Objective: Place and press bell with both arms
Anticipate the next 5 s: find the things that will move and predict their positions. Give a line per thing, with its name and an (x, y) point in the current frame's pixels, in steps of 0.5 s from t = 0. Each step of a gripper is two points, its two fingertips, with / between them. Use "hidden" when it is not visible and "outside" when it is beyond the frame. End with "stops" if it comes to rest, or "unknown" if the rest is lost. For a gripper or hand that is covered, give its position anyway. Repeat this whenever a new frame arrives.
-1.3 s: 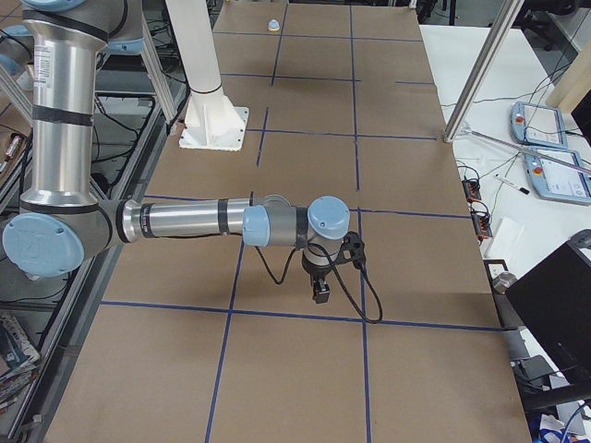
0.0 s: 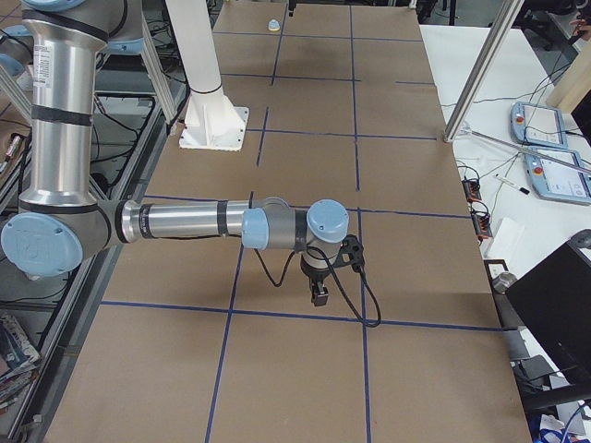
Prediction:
small blue and white bell: (273, 25) (273, 25) (273, 25) (273, 25) (273, 25) (273, 25) (273, 25) (274, 26) (275, 26) (280, 26) (290, 22)
robot's left gripper: (293, 12)/(290, 20) (284, 19)/(281, 27) (280, 22)/(276, 29) (278, 23)/(273, 31) (276, 24)/(272, 32) (276, 25)/(272, 33) (276, 25)/(271, 33) (275, 26)/(270, 33) (274, 28)/(271, 33) (279, 29)/(275, 34) (290, 26)/(286, 31)

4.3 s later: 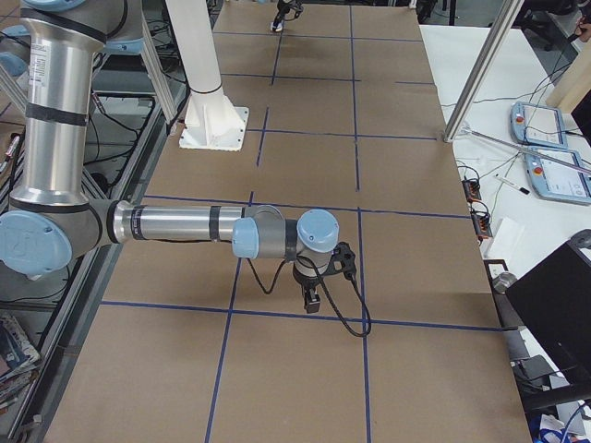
small blue and white bell: (276, 27) (287, 23) (299, 25) (317, 35) (334, 45) (336, 75) (338, 105) (338, 118) (337, 123) (336, 128) (336, 131)
robot's left gripper: (276, 29)/(273, 34) (286, 28)/(282, 32) (301, 26)/(298, 31) (324, 32)/(321, 37) (333, 47)/(331, 54) (337, 74)/(337, 82) (339, 104)/(340, 113) (333, 121)/(334, 131) (332, 128)/(334, 138) stops

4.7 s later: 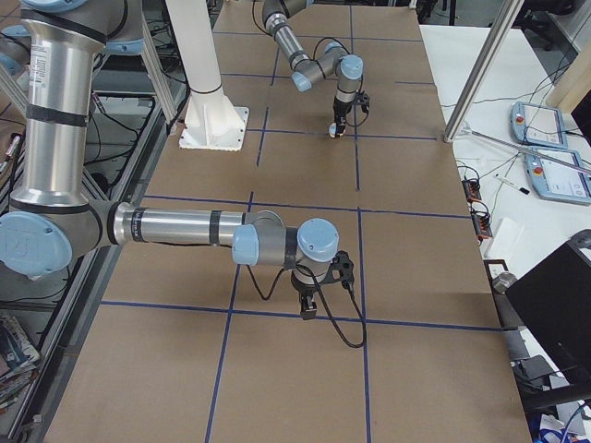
robot's left gripper: (334, 129)/(335, 139) (334, 128)/(336, 138) (336, 125)/(338, 138) (345, 113)/(348, 126) (351, 86)/(351, 97) (353, 50)/(350, 60) (349, 17)/(346, 25) (339, 1)/(337, 8) outside/(334, 5) stops
robot's right gripper: (299, 281)/(305, 312) (300, 281)/(305, 312) (301, 280)/(306, 311) (305, 276)/(312, 307) (308, 274)/(316, 304) (321, 258)/(330, 288) (335, 215)/(342, 241) (344, 167)/(348, 190) (335, 132)/(337, 151) (334, 118)/(334, 133) (335, 115)/(335, 121)

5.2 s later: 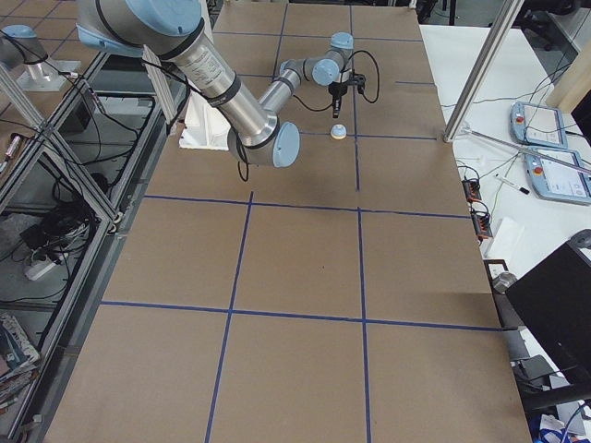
robot's right gripper: (335, 117)/(335, 119) (336, 122)/(336, 122) (338, 125)/(338, 125) (339, 126)/(339, 126) (339, 128)/(339, 128) (342, 119)/(342, 119) (349, 115)/(349, 115) (364, 130)/(364, 133) (378, 161)/(384, 180) (376, 205)/(389, 228) (344, 261)/(356, 291)

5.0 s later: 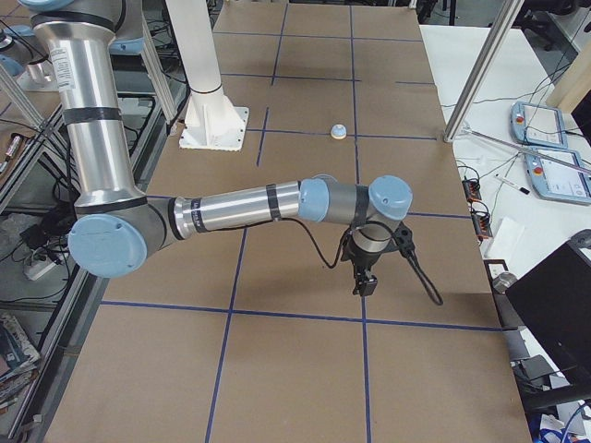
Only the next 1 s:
robot's right gripper: (344, 261)/(356, 291) (317, 286)/(324, 318) (316, 287)/(322, 319)

